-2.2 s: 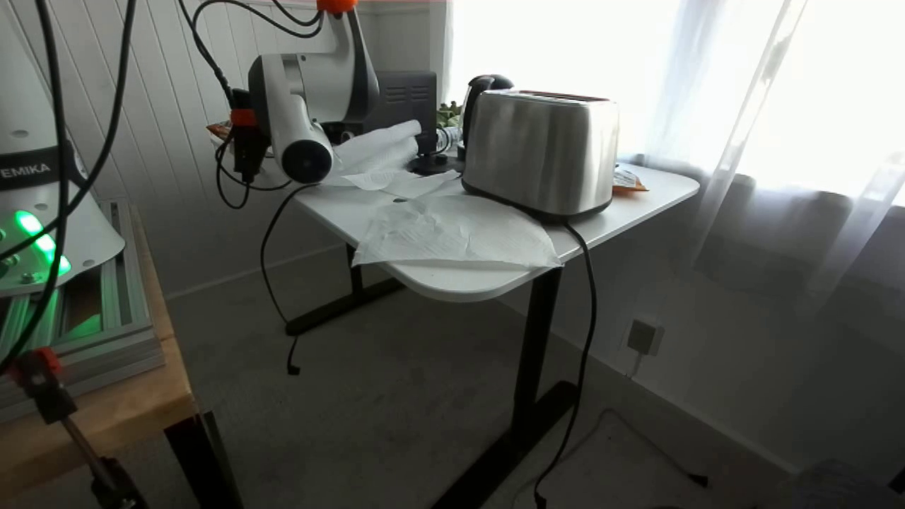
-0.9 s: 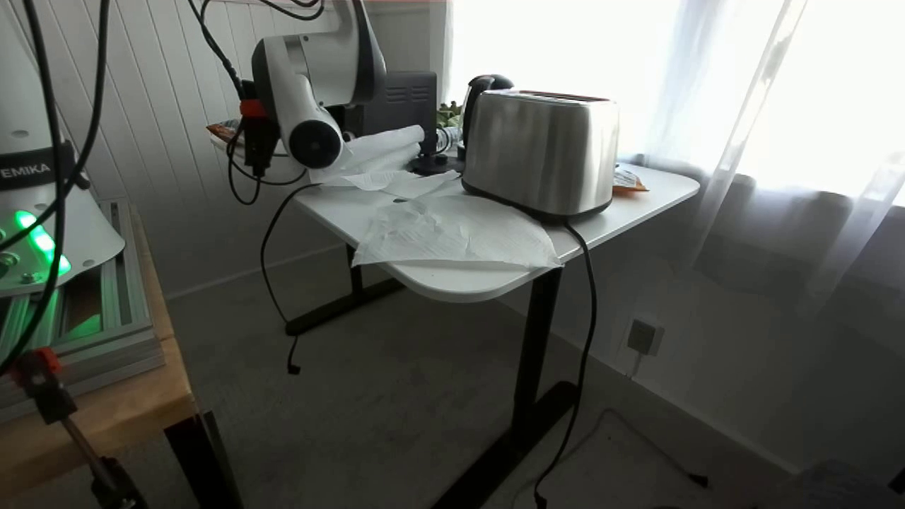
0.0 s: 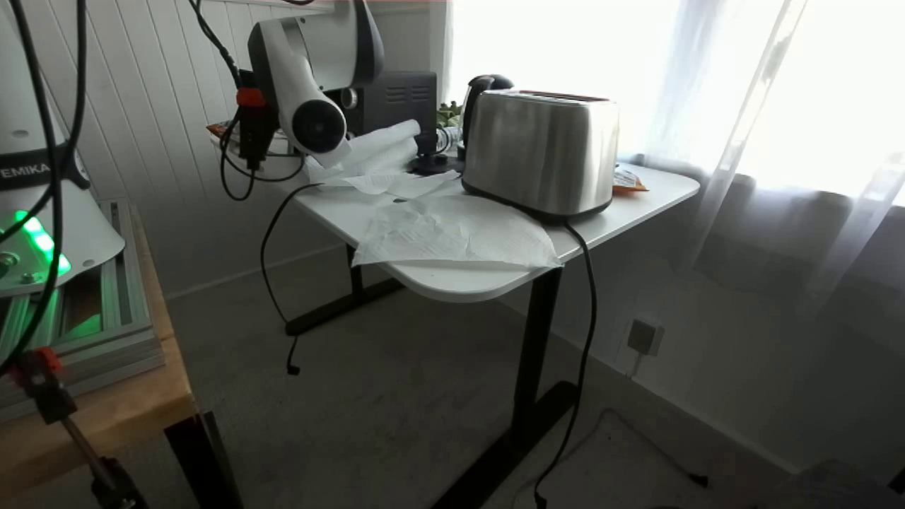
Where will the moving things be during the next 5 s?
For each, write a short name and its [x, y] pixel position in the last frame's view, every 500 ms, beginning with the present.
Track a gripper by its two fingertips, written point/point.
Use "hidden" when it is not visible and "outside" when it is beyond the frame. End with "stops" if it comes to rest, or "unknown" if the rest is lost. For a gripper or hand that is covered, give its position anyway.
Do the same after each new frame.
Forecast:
gripper: [293, 136]/[294, 94] [290, 121]/[292, 97] [286, 114]/[287, 111] [287, 111]/[288, 109] [297, 111]/[298, 109] [302, 111]/[303, 109] [303, 116]/[304, 103] [303, 127]/[306, 93] [294, 132]/[296, 90] [287, 124]/[287, 94] [280, 120]/[281, 109]

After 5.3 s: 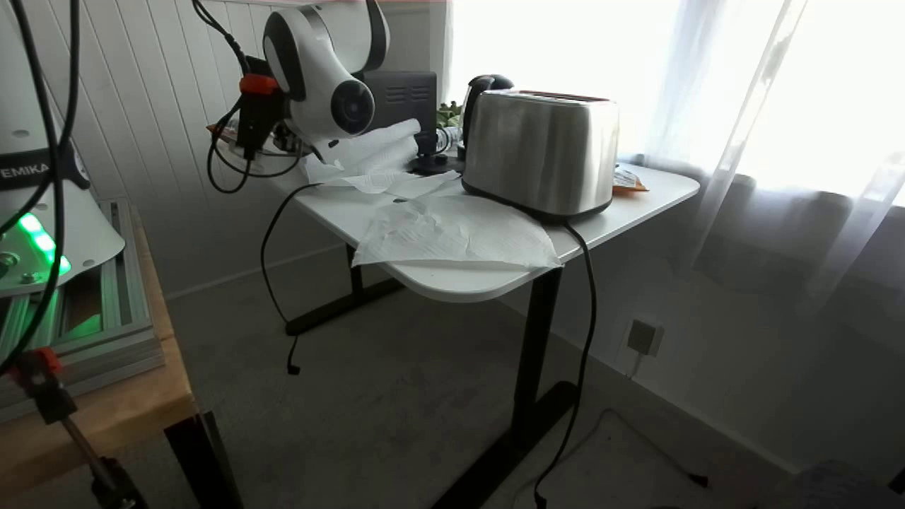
gripper: [271, 131]/[274, 106] [266, 128]/[268, 112] [264, 118]/[265, 114] [264, 121]/[265, 117] [265, 120]/[265, 117] [271, 119]/[271, 116] [275, 121]/[276, 118] [290, 124]/[290, 120] [302, 125]/[302, 121] [313, 125]/[313, 122] [318, 125]/[318, 121]

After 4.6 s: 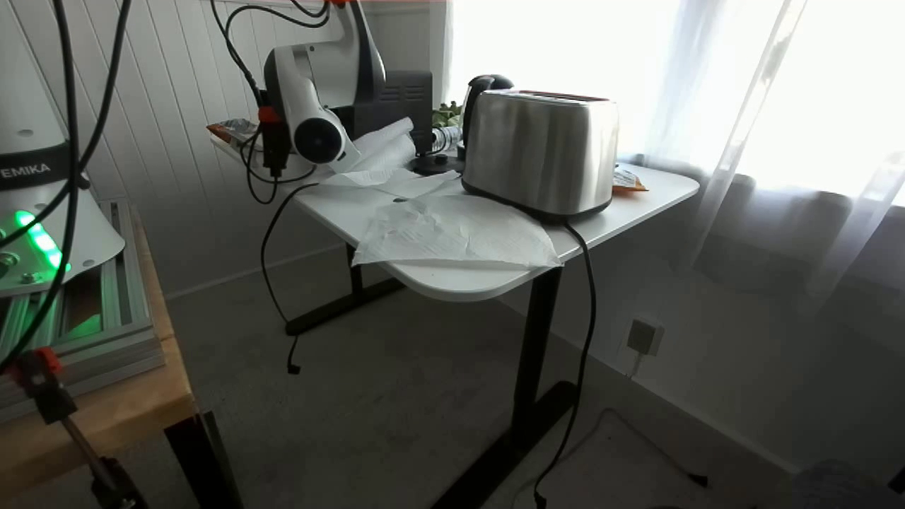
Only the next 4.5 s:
gripper: [315, 125]/[315, 122] [319, 125]/[319, 121] [321, 125]/[321, 122] [322, 125]/[322, 122] [318, 124]/[317, 105] [317, 127]/[313, 88] [320, 124]/[311, 83] [324, 119]/[308, 78] [313, 100]/[289, 62] [301, 67]/[272, 35]

